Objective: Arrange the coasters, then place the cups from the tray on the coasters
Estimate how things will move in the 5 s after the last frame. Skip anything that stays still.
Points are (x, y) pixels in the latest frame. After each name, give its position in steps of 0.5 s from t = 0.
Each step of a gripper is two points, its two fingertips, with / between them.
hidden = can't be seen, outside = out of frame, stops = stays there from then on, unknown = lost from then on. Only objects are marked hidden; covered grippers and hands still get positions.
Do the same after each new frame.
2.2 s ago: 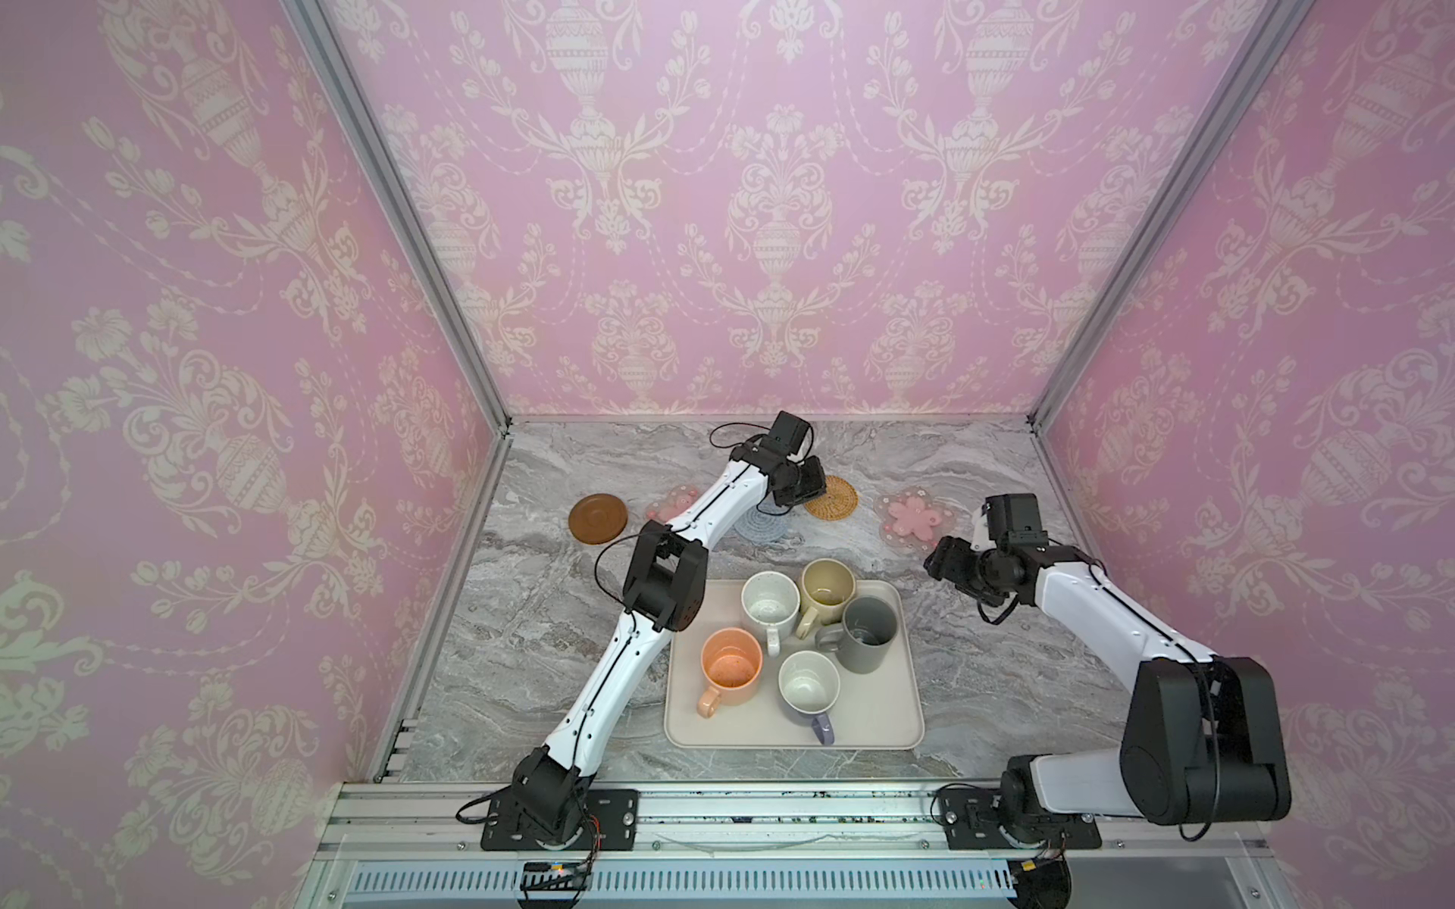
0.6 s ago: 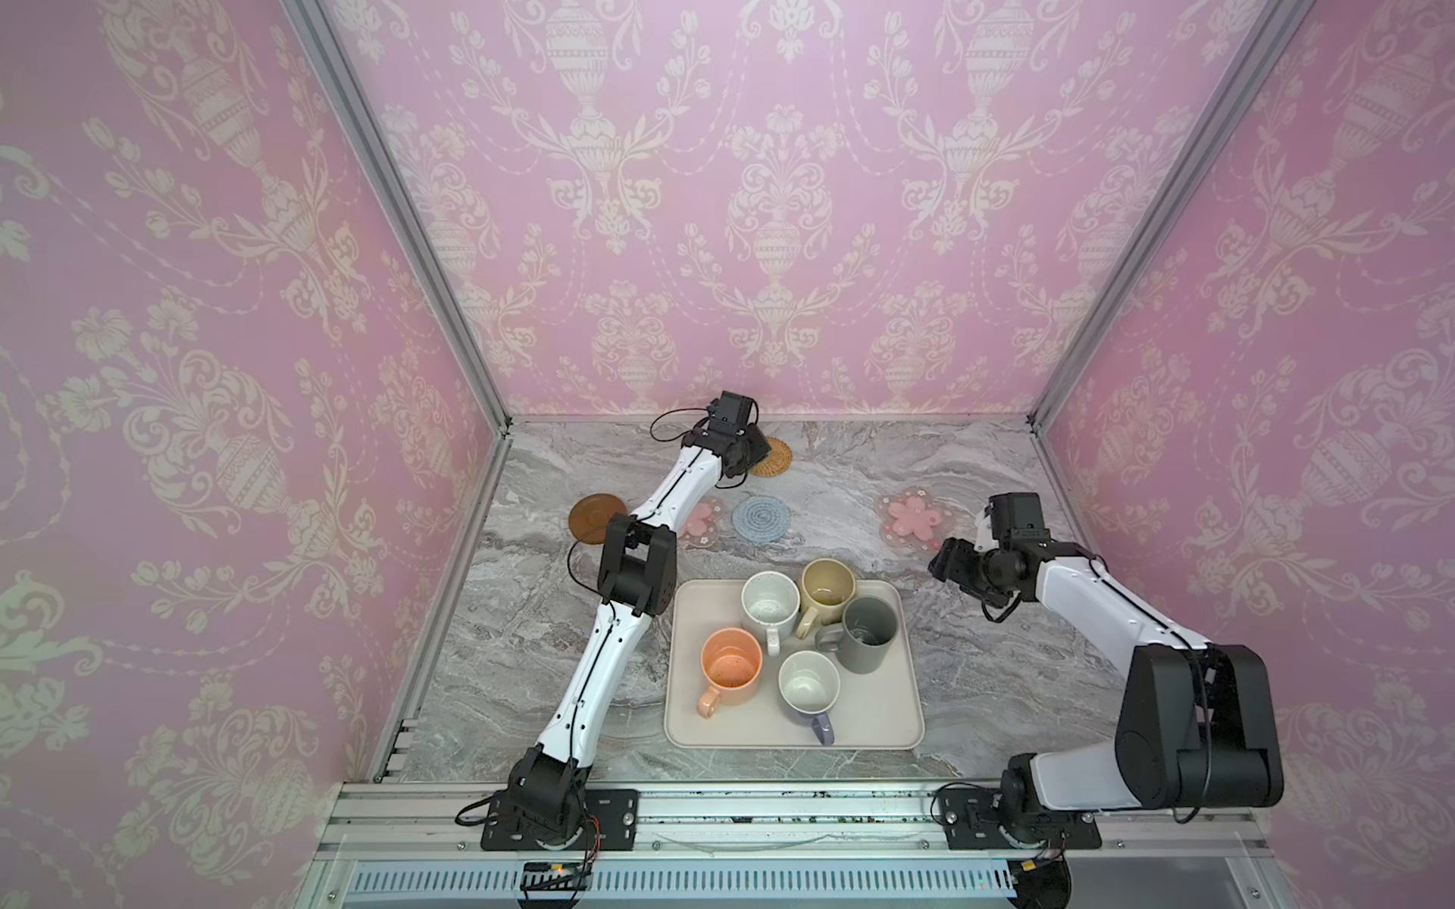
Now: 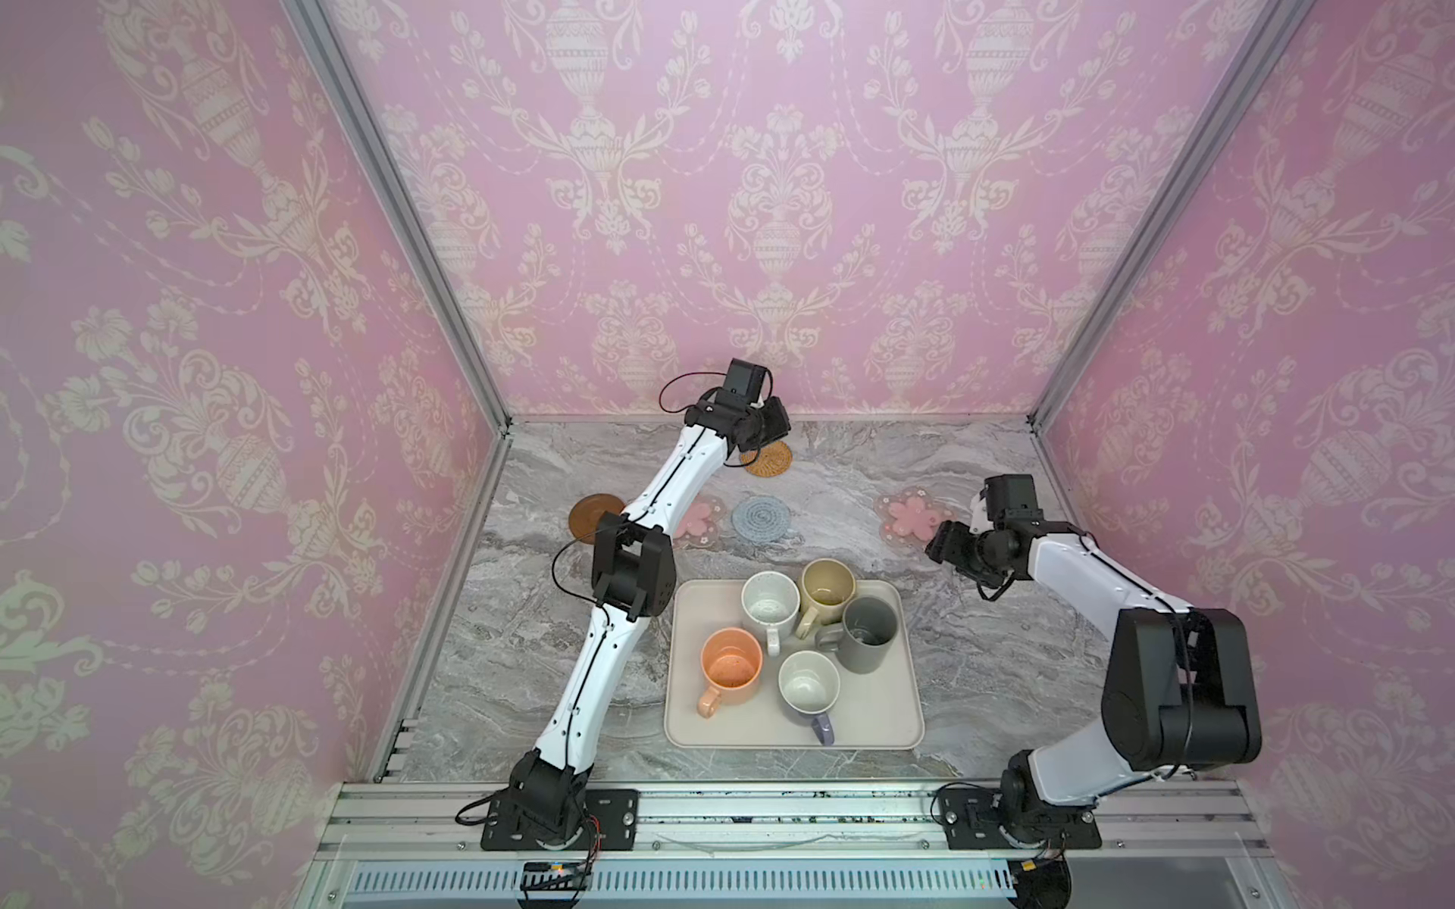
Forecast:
pink flower-shaped coaster: (916, 518) (916, 518) (916, 518) (916, 518) (911, 518) (893, 517) (878, 515) stops
robot's left gripper: (778, 428)/(787, 423) (839, 471)/(849, 467) (836, 483)/(846, 479) (838, 484)/(848, 480) (836, 496)/(847, 491) (836, 509)/(847, 504) (837, 515)/(848, 509) (832, 528)/(842, 522) (834, 518)/(845, 511) stops
robot's right gripper: (928, 549)/(963, 566) (934, 528)/(967, 544) (929, 509)/(959, 526) (928, 506)/(958, 524) (927, 505)/(956, 523) (901, 502)/(931, 518) (883, 503)/(913, 517) (871, 505)/(901, 519) (873, 508)/(904, 521) (889, 514)/(920, 530) (875, 510)/(903, 526)

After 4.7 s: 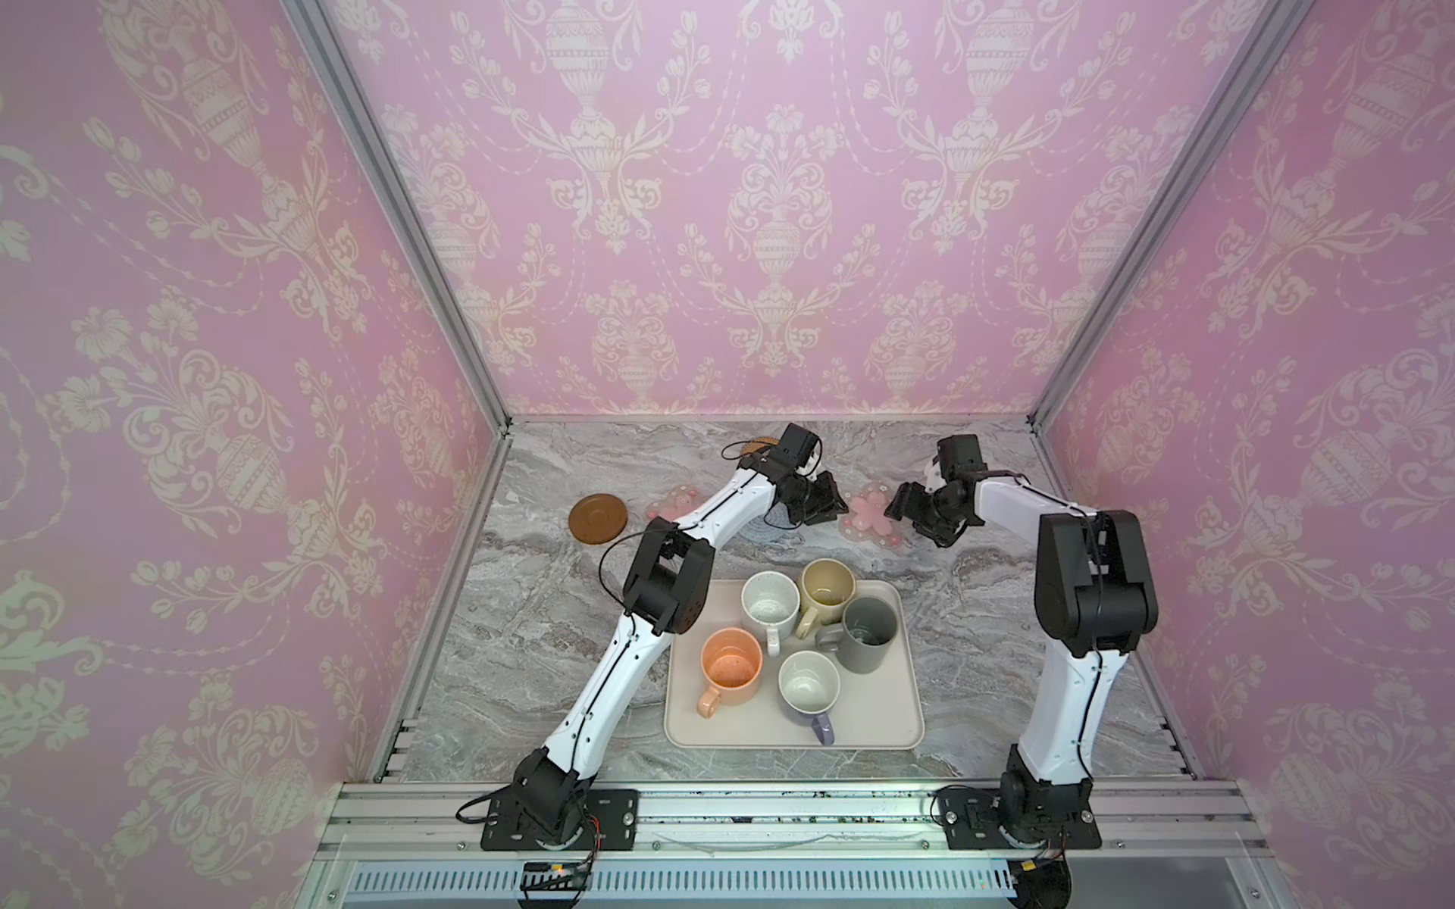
robot's left gripper: (834, 514)/(846, 508) (838, 516)/(849, 510) (834, 525)/(845, 518) (832, 528)/(843, 522) (826, 529)/(837, 522) (822, 530)/(834, 523) (818, 529)/(830, 522) (814, 525)/(826, 519) (817, 519)/(830, 512) (812, 499)/(826, 492) (770, 431)/(780, 426)
robot's right gripper: (886, 512)/(916, 528) (873, 511)/(901, 526) (867, 510)/(895, 525) (864, 511)/(893, 525) (852, 514)/(881, 527) (844, 517)/(874, 529) (847, 525)/(879, 535) (844, 519)/(876, 529) (848, 516)/(879, 527) (845, 510)/(876, 522) (841, 502)/(871, 514)

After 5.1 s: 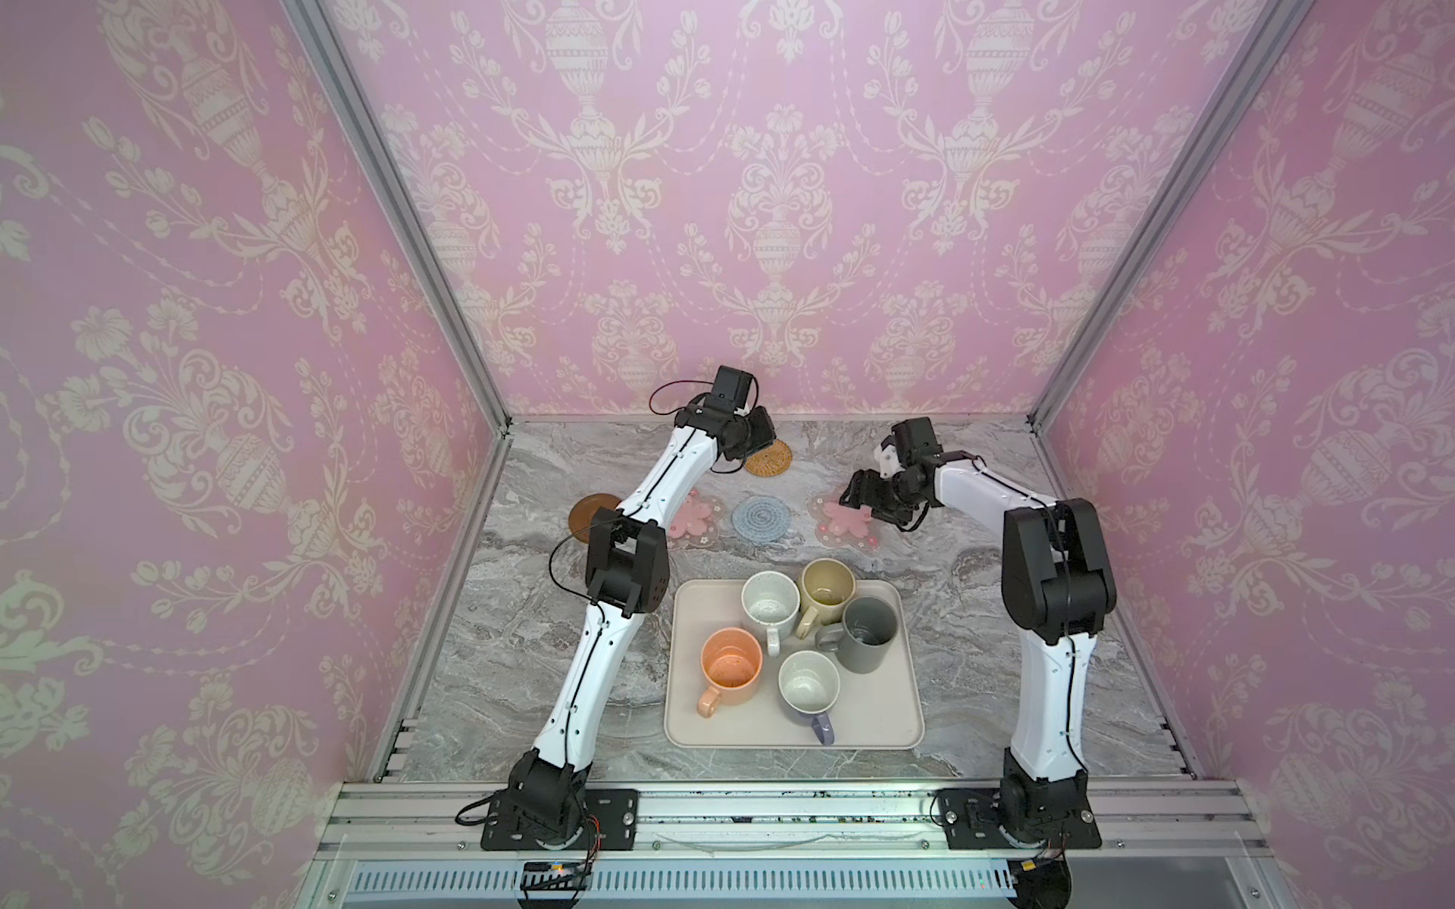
round woven tan coaster: (766, 457) (766, 457) (773, 457) (802, 467) (817, 475) (813, 477) (809, 474) (832, 475) (894, 486) (932, 507) (943, 518)
robot's left gripper: (763, 440)/(772, 435) (758, 456)/(764, 453) (759, 460)/(763, 458) (793, 470)/(798, 468) (812, 477)/(817, 474) (790, 455)/(793, 451) (790, 446)/(794, 443) (782, 452)/(786, 449) (785, 464)/(790, 461) (795, 478)/(801, 475) (804, 491)/(811, 488)
robot's right gripper: (841, 501)/(871, 512) (839, 486)/(867, 497) (827, 480)/(847, 488) (826, 473)/(838, 478) (824, 485)/(830, 488) (828, 467)/(832, 470) (816, 469)/(819, 472) (842, 465)/(844, 467) (913, 478)/(915, 479) (946, 517)/(947, 519) (955, 533)/(957, 535)

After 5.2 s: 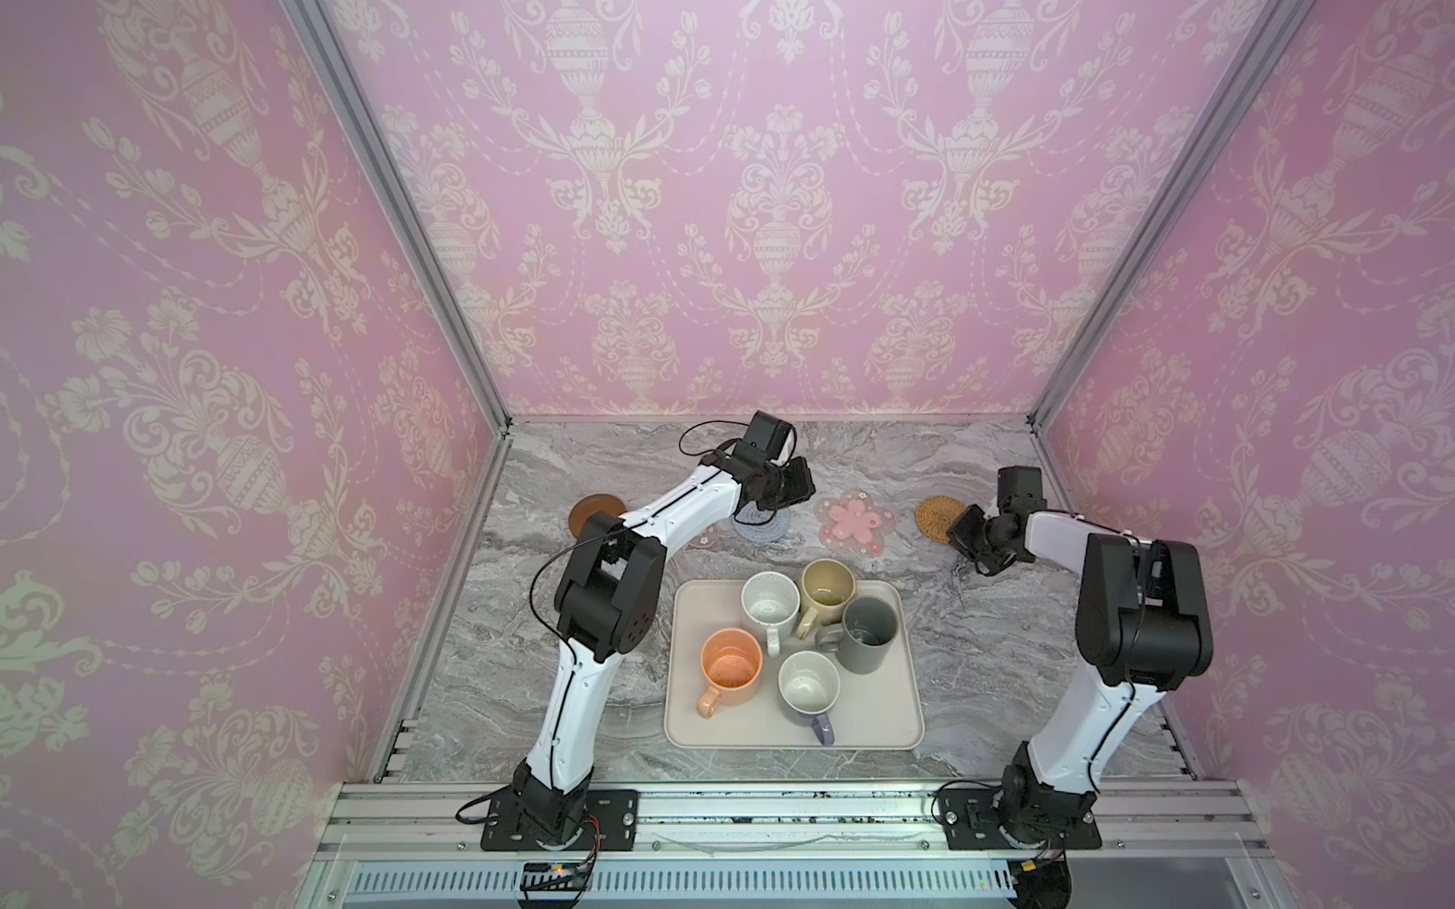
robot's left gripper: (806, 491)/(814, 488) (812, 504)/(824, 501) (811, 510)/(826, 507) (806, 510)/(821, 506) (810, 510)/(825, 506) (819, 522)/(833, 517) (822, 526)/(836, 520) (822, 506)/(837, 502) (773, 505)/(789, 502) (740, 501)/(755, 496) (732, 502)/(749, 498)
robot's right gripper: (951, 540)/(953, 542) (908, 535)/(913, 540) (882, 533)/(888, 538) (873, 520)/(879, 525) (874, 518)/(881, 524) (879, 518)/(887, 525) (894, 511)/(902, 519) (941, 508)/(949, 515) (940, 520)/(947, 525) (924, 518)/(930, 523) (923, 511)/(937, 525)

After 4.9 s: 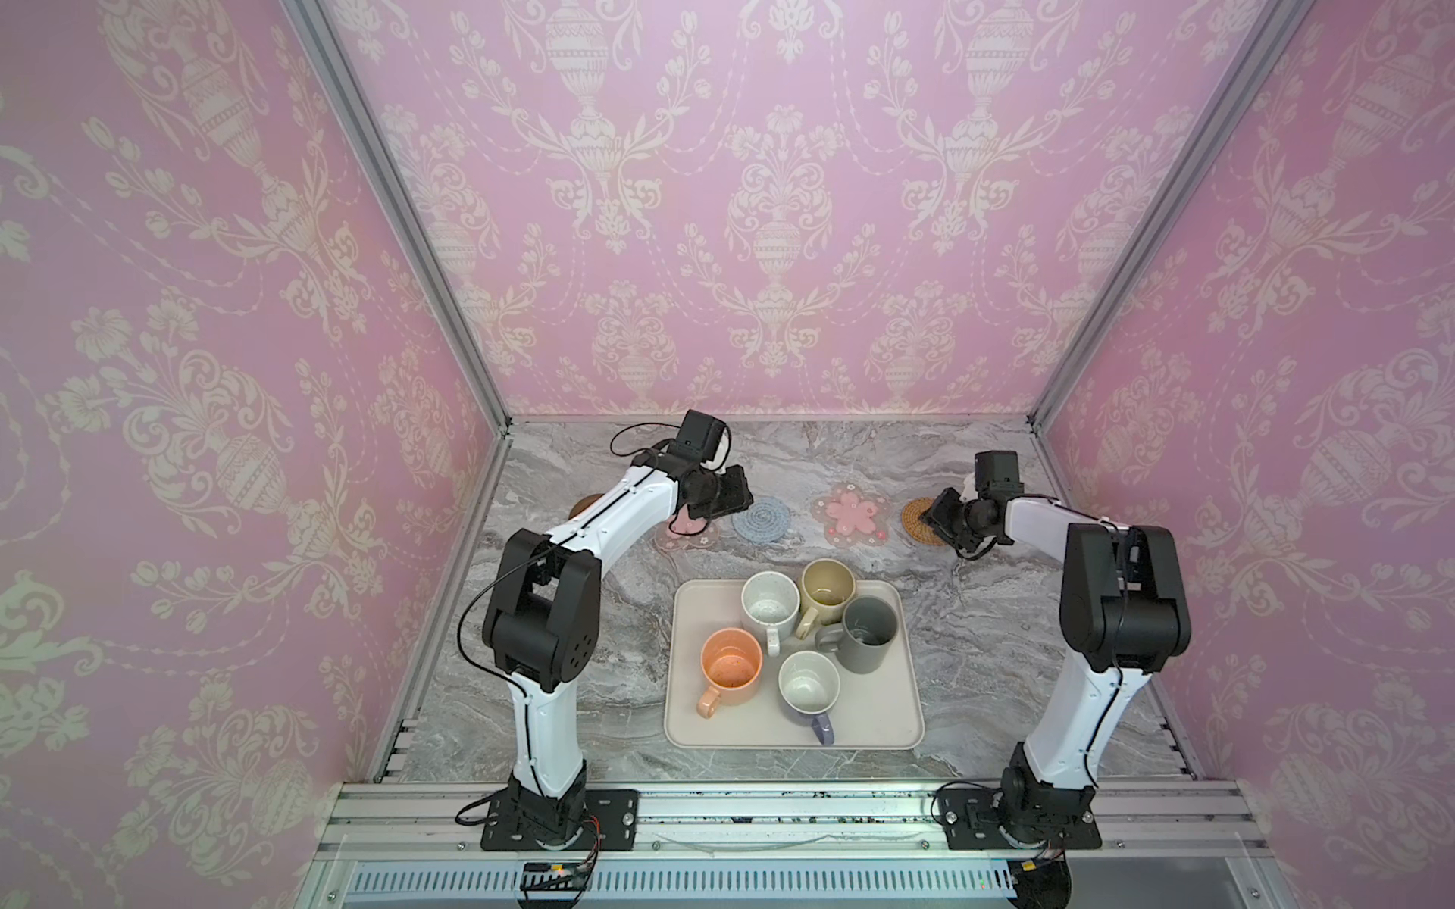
orange mug: (730, 666) (730, 666) (730, 666) (730, 666) (730, 666) (730, 666) (730, 666) (730, 666) (730, 666) (725, 659) (683, 628)
robot's left gripper: (735, 504)/(751, 499) (706, 516)/(725, 512) (668, 569)/(690, 566) (615, 633)/(639, 629) (626, 661)/(650, 658) (662, 673)/(688, 676) (689, 695)/(717, 704) (702, 698)/(725, 707) (705, 702)/(721, 707) (709, 698)/(719, 702) (669, 668)/(680, 670)
robot's right gripper: (921, 515)/(934, 527) (941, 503)/(959, 518) (968, 571)/(993, 585) (951, 603)/(980, 611) (956, 606)/(986, 615) (933, 617)/(962, 625) (926, 613)/(955, 621) stops

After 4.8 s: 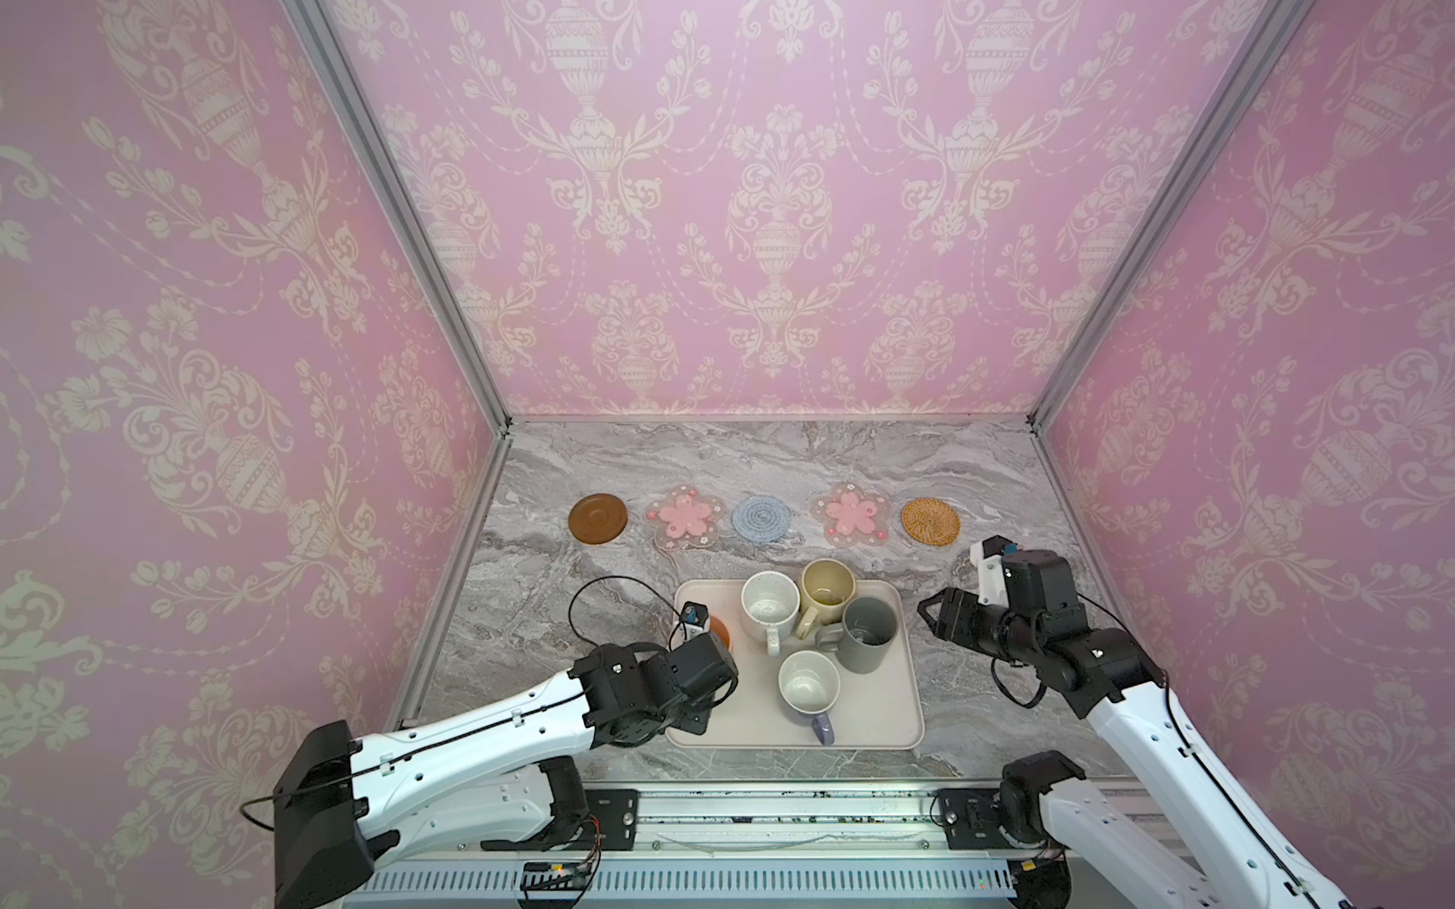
orange mug: (702, 648) (666, 611) hidden (603, 526) (589, 498) stops
robot's left gripper: (685, 690)/(696, 693) (649, 653)/(660, 654) (617, 616)/(628, 616) (603, 570)/(613, 568) (583, 537)/(593, 536) (589, 534)/(598, 533) (590, 526)/(599, 525) (586, 525)/(595, 524) (585, 531)/(594, 530) (585, 540)/(601, 538) (575, 544)/(596, 539)

